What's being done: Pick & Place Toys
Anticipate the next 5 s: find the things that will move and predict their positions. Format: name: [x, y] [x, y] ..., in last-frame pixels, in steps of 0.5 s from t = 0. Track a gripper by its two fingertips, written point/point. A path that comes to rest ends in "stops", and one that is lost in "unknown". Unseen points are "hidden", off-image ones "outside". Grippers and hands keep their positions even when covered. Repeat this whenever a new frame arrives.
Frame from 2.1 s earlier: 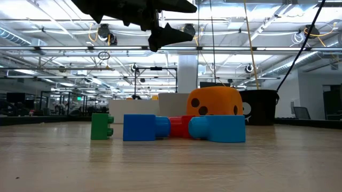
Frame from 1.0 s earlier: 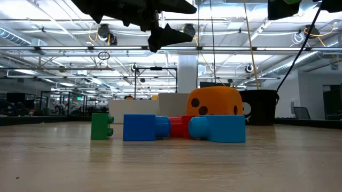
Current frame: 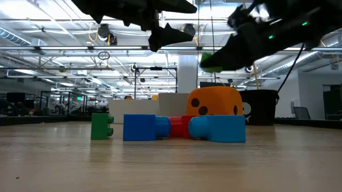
light green block: [212, 63] [205, 65] [173, 75] [160, 86] [156, 93] [156, 93] [156, 94] [154, 94] [150, 95] stops
robot's left gripper: [193, 37]/[196, 11] [193, 38]/[196, 12] [187, 3]/outside [179, 1]/outside [178, 3]/outside [178, 1]/outside [175, 68]/[189, 57] [157, 90]/[171, 83] [152, 88]/[167, 82] [149, 86]/[163, 77] [159, 72]/[168, 52]
robot's right gripper: [206, 65]/[207, 68] [198, 66]/[199, 71] [167, 76]/[171, 79] [148, 87]/[155, 89] [156, 79]/[163, 82] [205, 41]/[204, 53] [233, 29]/[226, 47] [234, 26]/[226, 43] [234, 27]/[226, 43] [234, 28]/[227, 45] [235, 31]/[228, 47]

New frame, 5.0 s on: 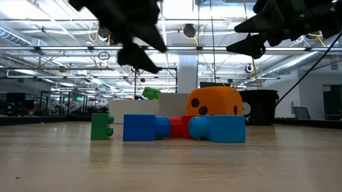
small dark green brick: [102, 126] [102, 126] [102, 126] [102, 126] [108, 104] [115, 82] [119, 69] hidden hidden hidden hidden
robot's left gripper: [159, 72]/[168, 52] [107, 96]/[96, 91] [115, 120]/[109, 122] [112, 136]/[106, 142] [119, 94]/[119, 90] [126, 48]/[131, 45] [117, 94]/[123, 94] [116, 104]/[128, 106] [121, 83]/[136, 78] [140, 51]/[146, 30] [152, 74]/[150, 31]
robot's right gripper: [235, 31]/[228, 47] [233, 25]/[226, 44] stops

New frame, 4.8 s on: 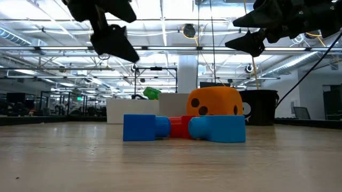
dark blue block: [146, 127] [146, 127] [146, 126] [147, 122] [145, 114] [134, 91] [123, 68] [124, 88] [125, 97] [125, 95] [125, 98]
robot's left gripper: [140, 60]/[137, 22] [156, 91]/[159, 64] [149, 103]/[153, 94] [144, 141]/[145, 148] [149, 114]/[151, 110] [133, 43]/[143, 38] [119, 72]/[132, 71] [117, 102]/[129, 105] [121, 98]/[132, 101] [123, 81]/[138, 81] [152, 67]/[162, 55]

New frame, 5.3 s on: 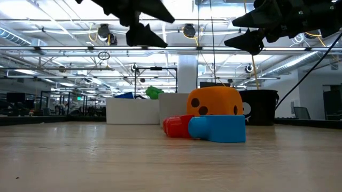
red block: [180, 126] [180, 126] [171, 122] [143, 126] [144, 126] [150, 125] [156, 125] [159, 125] [159, 125] [154, 115] [135, 72]
robot's left gripper: [167, 46]/[174, 23] [178, 80]/[186, 58] [185, 121]/[195, 110] [148, 95]/[148, 87] [153, 123]/[139, 130] [154, 123]/[150, 125] [160, 64]/[160, 64] [168, 88]/[168, 82] [164, 135]/[161, 143] [162, 121]/[161, 122] [148, 25]/[155, 21]

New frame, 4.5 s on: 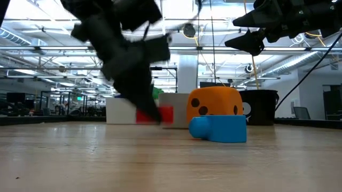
light green block: [154, 93] [154, 93] [154, 93] [156, 92] [161, 91] [164, 91] hidden hidden hidden hidden hidden
dark blue block: [125, 98] [125, 98] [125, 98] [128, 98] [134, 97] [136, 97] [135, 100] [135, 100] [135, 100] [134, 100] [132, 100]
red block: [154, 115] [135, 72] [119, 48] [117, 86] [117, 98] hidden hidden hidden hidden hidden hidden
robot's left gripper: [162, 121]/[161, 122] [148, 25]/[155, 21] [120, 53]/[128, 52] [118, 95]/[126, 97] [117, 102]/[128, 105] [121, 90]/[133, 92] [130, 78]/[142, 76] [157, 52]/[166, 47] [156, 56]/[165, 52] stops
robot's right gripper: [233, 25]/[226, 42] [233, 25]/[226, 42] [233, 25]/[226, 43] [234, 26]/[226, 43] [234, 26]/[226, 43] [234, 26]/[226, 43] [234, 27]/[226, 44] [213, 35]/[215, 51] [177, 66]/[183, 78] [174, 97]/[182, 105] [172, 95]/[178, 102]

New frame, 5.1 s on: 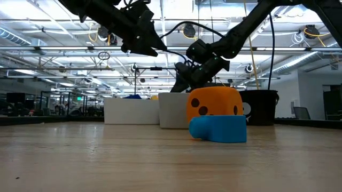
dark blue block: [132, 100] [130, 100] [127, 100] [125, 100] [124, 100] [123, 100] [116, 100] stops
wide white bin: [133, 111] [131, 111] [125, 111] [122, 111] [122, 111] [122, 111] [114, 111] stops
robot's right gripper: [172, 95]/[178, 102] [171, 101]/[176, 105] [171, 108]/[175, 111] [171, 105]/[171, 105] [166, 76]/[166, 76] [166, 96]/[169, 99] [162, 108]/[164, 110] [165, 111]/[166, 111] [158, 97]/[158, 97] [157, 96]/[158, 96] [156, 111]/[159, 111]

